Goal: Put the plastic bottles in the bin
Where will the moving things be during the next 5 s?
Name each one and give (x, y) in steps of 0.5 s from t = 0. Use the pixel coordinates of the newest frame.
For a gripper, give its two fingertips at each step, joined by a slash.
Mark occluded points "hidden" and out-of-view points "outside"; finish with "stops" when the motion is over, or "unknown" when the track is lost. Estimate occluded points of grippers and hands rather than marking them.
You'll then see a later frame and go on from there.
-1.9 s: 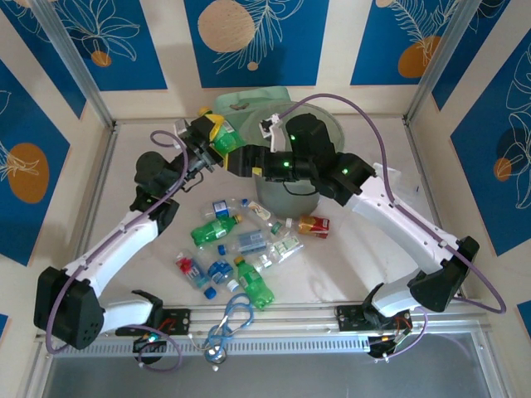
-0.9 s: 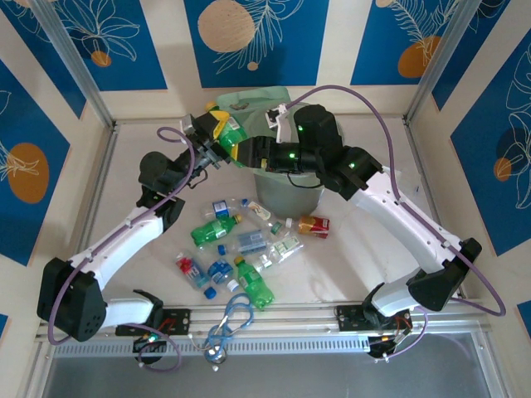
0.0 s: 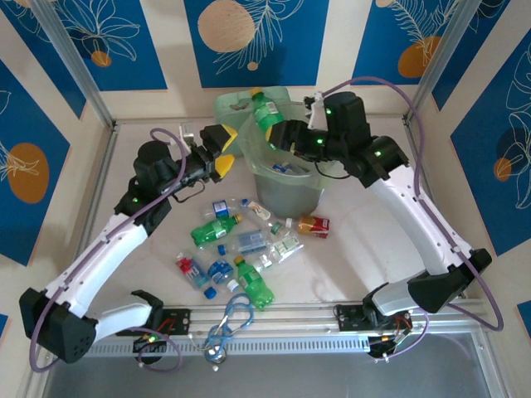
green soda bottle with yellow cap: (268, 119) (293, 126) (291, 142) (290, 160) hidden hidden hidden hidden hidden hidden hidden
clear bottle with red label and blue cap: (194, 274) (194, 274) (194, 274) (194, 274) (194, 274) (194, 274) (194, 275) (191, 276) (187, 258) (190, 227) (204, 194)
clear bottle with blue label and white cap: (217, 268) (217, 268) (217, 268) (217, 268) (217, 268) (217, 268) (217, 268) (216, 270) (212, 274) (208, 278) (208, 278)
robot's left gripper: (233, 156)/(236, 133) (193, 177)/(216, 163) (175, 217)/(201, 206) (162, 248)/(186, 234) (166, 268)/(187, 252) (172, 266)/(189, 248) (175, 269)/(190, 252) (177, 268)/(189, 254) (167, 253)/(179, 241) (174, 208)/(183, 196) (200, 160)/(200, 148)
robot's right gripper: (269, 137)/(284, 142) (297, 139)/(311, 146) (289, 139)/(309, 148) (285, 136)/(308, 146) (242, 176)/(266, 174) (230, 189)/(254, 185) (230, 190)/(254, 187) (232, 190)/(256, 188) (237, 192)/(261, 190) (245, 192)/(268, 192) (234, 187)/(257, 186)

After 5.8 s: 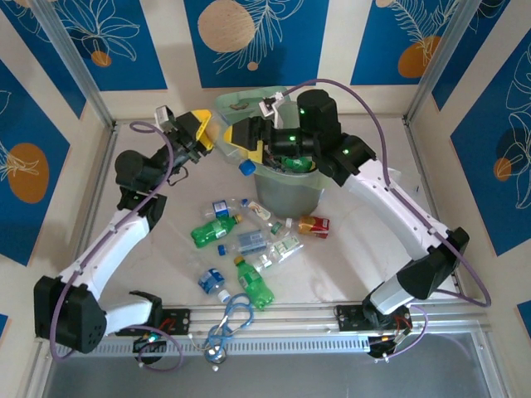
clear bottle with red label and blue cap: (227, 142) (228, 141) (228, 141) (266, 133) (290, 143) (297, 149) hidden hidden hidden hidden hidden
robot's left gripper: (215, 123)/(208, 114) (217, 120)/(209, 112) (221, 130)/(210, 111) (208, 145)/(212, 126) (196, 180)/(213, 161) (177, 223)/(200, 206) (171, 261)/(193, 245) (180, 270)/(202, 254) (185, 273)/(206, 257) (189, 271)/(207, 257) (190, 269)/(205, 257)
robot's right gripper: (225, 139)/(240, 150) (222, 139)/(231, 147) (226, 140)/(234, 147) (261, 132)/(273, 138) (288, 138)/(304, 143) (292, 138)/(316, 144) (261, 147)/(286, 147) (236, 191)/(261, 186) (236, 196)/(262, 191) (239, 194)/(264, 190) (246, 188)/(271, 186)

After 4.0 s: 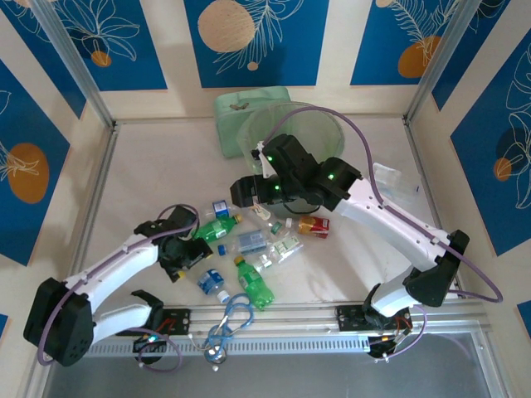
clear bottle with blue label and white cap: (208, 278) (208, 278) (207, 278) (212, 252) (221, 209) (240, 171) (247, 162) (247, 160) (268, 137) (276, 133) (270, 158)
robot's left gripper: (185, 273)/(206, 257) (189, 271)/(207, 257) (190, 269)/(205, 257) (192, 256)/(205, 245) (203, 197)/(213, 185) (226, 156)/(229, 145) (235, 146)/(234, 136) (236, 147)/(235, 133) (211, 153)/(219, 138) (202, 167)/(215, 153) (200, 172)/(214, 158)
robot's right gripper: (236, 196)/(262, 191) (239, 194)/(264, 190) (246, 188)/(271, 186) (247, 186)/(272, 184) (247, 181)/(273, 179) (245, 172)/(271, 169) (236, 176)/(260, 171) (239, 174)/(256, 171) (259, 148)/(277, 148) (269, 139)/(287, 139) (266, 140)/(293, 138)

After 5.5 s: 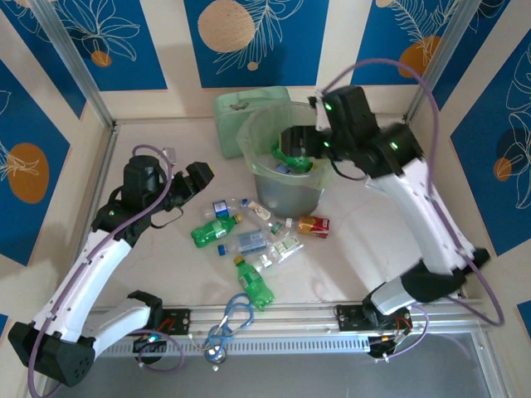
clear bottle with dark blue label and blue cap: (223, 208) (223, 208) (223, 208) (224, 209) (223, 208) (221, 203) (218, 196) (215, 193) (211, 171) (217, 143) (231, 128)
robot's left gripper: (196, 185)/(211, 171) (188, 215)/(211, 205) (196, 199)/(224, 202) (202, 199)/(228, 206) (203, 203)/(228, 212) (200, 202)/(224, 211) (205, 198)/(224, 202) (206, 199)/(221, 200) (200, 175)/(214, 171) (218, 148)/(224, 137) (242, 138)/(243, 126)
robot's right gripper: (287, 141)/(316, 139) (266, 213)/(293, 207) (253, 216)/(279, 211) (250, 218)/(276, 212) (250, 214)/(276, 209) (249, 214)/(276, 208) (249, 215)/(276, 209) (249, 213)/(275, 208) (240, 201)/(266, 196) (233, 168)/(261, 167) (231, 152)/(254, 154)

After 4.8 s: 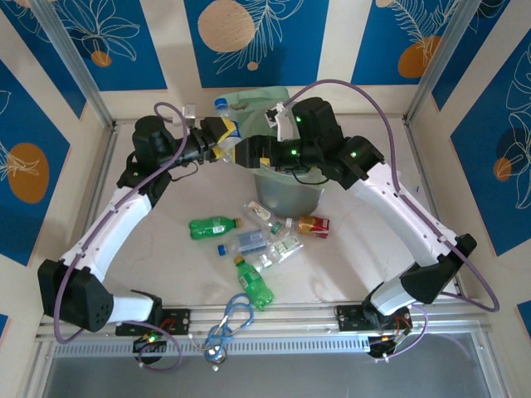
clear bottle with dark blue label and blue cap: (228, 130) (235, 126) (240, 122) (260, 119) (300, 113) (318, 109) hidden hidden hidden hidden hidden
robot's left gripper: (232, 139)/(234, 127) (245, 132)/(243, 121) (247, 133)/(245, 122) (242, 138)/(243, 120) (188, 168)/(203, 148) (190, 220)/(204, 198) (194, 243)/(208, 217) (197, 243)/(210, 216) (200, 231)/(214, 208) (205, 229)/(219, 210) (205, 226)/(216, 212)
robot's right gripper: (234, 156)/(259, 158) (229, 152)/(250, 153) (231, 153)/(245, 153) (241, 147)/(256, 148) (295, 133)/(313, 135) (303, 133)/(330, 137) (299, 134)/(328, 136) (276, 157)/(305, 156) (276, 158)/(305, 156) (279, 163)/(308, 161) (285, 162)/(314, 161)

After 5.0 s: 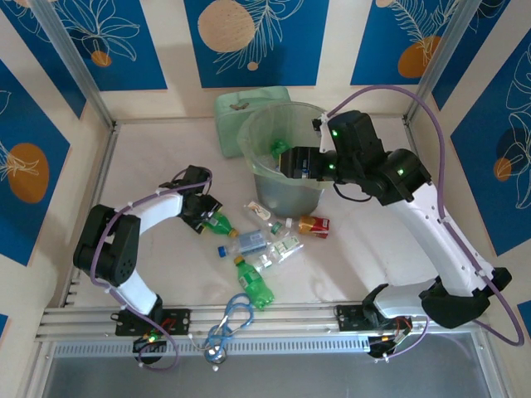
green soda bottle with yellow cap: (214, 221) (209, 210) (198, 133) (232, 144) (265, 154) (292, 162) stops
robot's left gripper: (205, 226)/(216, 212) (201, 213)/(211, 200) (187, 133)/(198, 121) (243, 99)/(256, 91) (261, 119)/(280, 112) (252, 121)/(275, 112) (187, 166)/(207, 152) (175, 213)/(191, 195) stops
robot's right gripper: (285, 162)/(314, 161) (280, 164)/(306, 165) (261, 170)/(287, 168) (301, 167)/(327, 173) (322, 175)/(347, 185) (316, 193)/(340, 203) (256, 254)/(283, 249) (226, 272)/(248, 260) (235, 286)/(256, 272) (236, 285)/(257, 270) (241, 286)/(261, 270)

